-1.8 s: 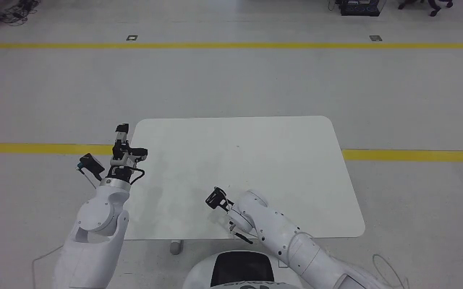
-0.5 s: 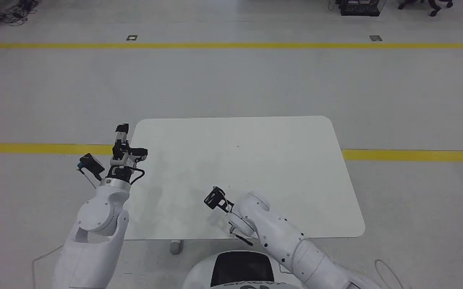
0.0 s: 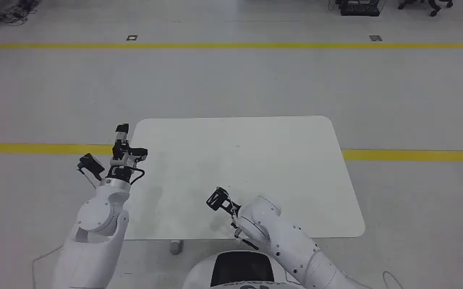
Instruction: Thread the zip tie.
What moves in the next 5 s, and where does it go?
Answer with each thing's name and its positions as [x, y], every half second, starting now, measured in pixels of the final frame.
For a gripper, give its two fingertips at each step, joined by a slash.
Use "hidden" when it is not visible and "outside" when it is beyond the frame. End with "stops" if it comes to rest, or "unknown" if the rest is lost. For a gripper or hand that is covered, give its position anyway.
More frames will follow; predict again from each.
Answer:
black zip tie: hidden [239, 217] [239, 217] [240, 216] [241, 215] [249, 208] [249, 204] [248, 201] [252, 200] [260, 201] [254, 196]
robot's right gripper: [236, 216]/[236, 216] [237, 214]/[237, 214] [239, 214]/[239, 214] [242, 215]/[242, 214] [243, 216]/[243, 216] [246, 208]/[246, 208] [250, 202]/[250, 202] [247, 197]/[247, 197] [253, 196]/[253, 196] [259, 198]/[259, 198] [255, 193]/[255, 193]

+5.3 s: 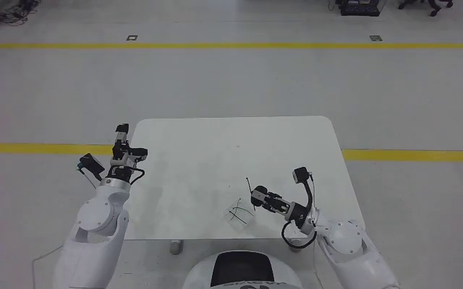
black zip tie: [251, 194] [250, 191] [249, 188] [244, 185] [239, 181] [236, 180] stops
robot's left gripper: [141, 150]/[123, 125] [145, 148]/[128, 124] [181, 174]/[181, 153] [209, 198]/[214, 177] [212, 196]/[219, 176] [222, 196]/[216, 175] [225, 196]/[218, 175] [228, 199]/[225, 179] [232, 192]/[231, 184] [232, 191]/[232, 186] [232, 190]/[232, 188]
robot's right gripper: [251, 192]/[251, 192] [251, 192]/[251, 192] [252, 182]/[252, 182] [242, 182]/[242, 182] [242, 180]/[242, 180] [235, 177]/[235, 177] [233, 178]/[233, 178] [233, 179]/[233, 179] [235, 178]/[235, 178] stops

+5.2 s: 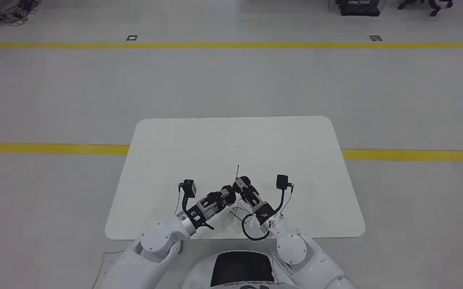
black zip tie: [235, 181] [231, 181] [228, 181] [221, 179] [213, 196] [216, 204] [225, 211] [232, 215] [235, 218] [236, 222] [237, 225]
robot's left gripper: [233, 190]/[233, 188] [233, 190]/[233, 190] [226, 186]/[226, 186] [219, 185]/[219, 185] [210, 201]/[210, 201] [213, 208]/[213, 208] [219, 213]/[219, 213] [227, 220]/[227, 220] [229, 223]/[229, 223] [229, 227]/[229, 227] [229, 230]/[229, 230]
robot's right gripper: [236, 178]/[236, 178] [236, 178]/[236, 178] [238, 176]/[244, 182] [238, 181]/[244, 187] [252, 189]/[253, 198] [251, 199]/[249, 210] [255, 207]/[251, 221] [254, 206]/[250, 221] [258, 205]/[252, 222] [255, 212]/[253, 222] [253, 216]/[252, 222]

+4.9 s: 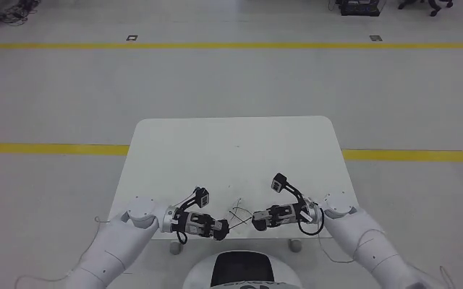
black zip tie: [237, 225] [238, 227] [238, 228] [240, 226] [241, 224] [242, 220] [242, 210] [241, 204] stops
robot's left gripper: [229, 230]/[229, 229] [229, 233]/[229, 233] [229, 233]/[229, 233] [229, 233]/[229, 233] [229, 224]/[231, 213] [226, 226]/[229, 202] [237, 218]/[237, 193] [239, 211]/[237, 188] [240, 211]/[239, 189] [241, 212]/[239, 189] [243, 210]/[242, 192]
robot's right gripper: [253, 216]/[252, 222] [252, 217]/[251, 220] [250, 218]/[250, 220] [250, 219]/[250, 220] [251, 217]/[251, 218] [251, 213]/[251, 213] [254, 202]/[254, 202] [252, 197]/[252, 197] [250, 196]/[250, 197] stops

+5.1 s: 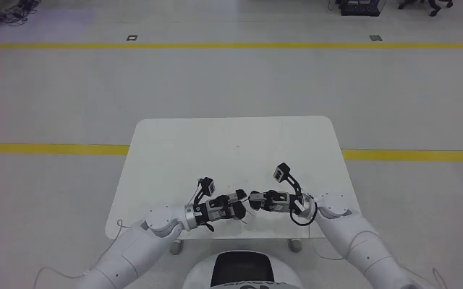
black zip tie: [238, 202] [237, 203] [237, 204] [236, 204] [236, 204] [235, 204] [234, 204] [230, 202] [226, 199] [216, 199] [216, 196]
robot's left gripper: [243, 210]/[242, 192] [245, 205]/[245, 197] [245, 203]/[245, 201] [246, 204]/[246, 202] [245, 203]/[245, 202] [246, 203]/[246, 202] [245, 203]/[245, 203] [241, 199]/[241, 199] [236, 194]/[236, 194] [226, 194]/[226, 194] [225, 191]/[225, 191]
robot's right gripper: [248, 197]/[248, 197] [248, 198]/[248, 199] [247, 200]/[247, 200] [246, 201]/[246, 202] [246, 201]/[246, 202] [246, 202]/[246, 202] [246, 202]/[246, 202] [258, 187]/[251, 208] [258, 185]/[251, 207] [249, 192]/[257, 203] [244, 191]/[259, 198]

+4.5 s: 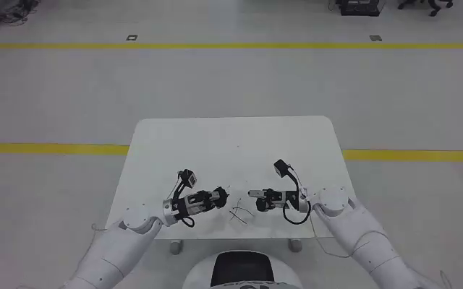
black zip tie: [216, 199] [216, 196] [208, 194] [208, 196] [208, 197] [204, 196] [199, 195] stops
robot's left gripper: [226, 194]/[226, 194] [225, 191]/[225, 191] [217, 191]/[217, 191] [218, 192]/[218, 191] [218, 193]/[218, 193] [209, 192]/[209, 192] [205, 190]/[205, 190] stops
robot's right gripper: [249, 192]/[257, 203] [244, 191]/[259, 198] [237, 200]/[262, 196] [231, 203]/[258, 193] [228, 205]/[254, 193] [228, 205]/[254, 193] [225, 214]/[250, 198] [224, 218]/[249, 200] [224, 223]/[248, 202] [225, 222]/[242, 206] [229, 222]/[240, 213]

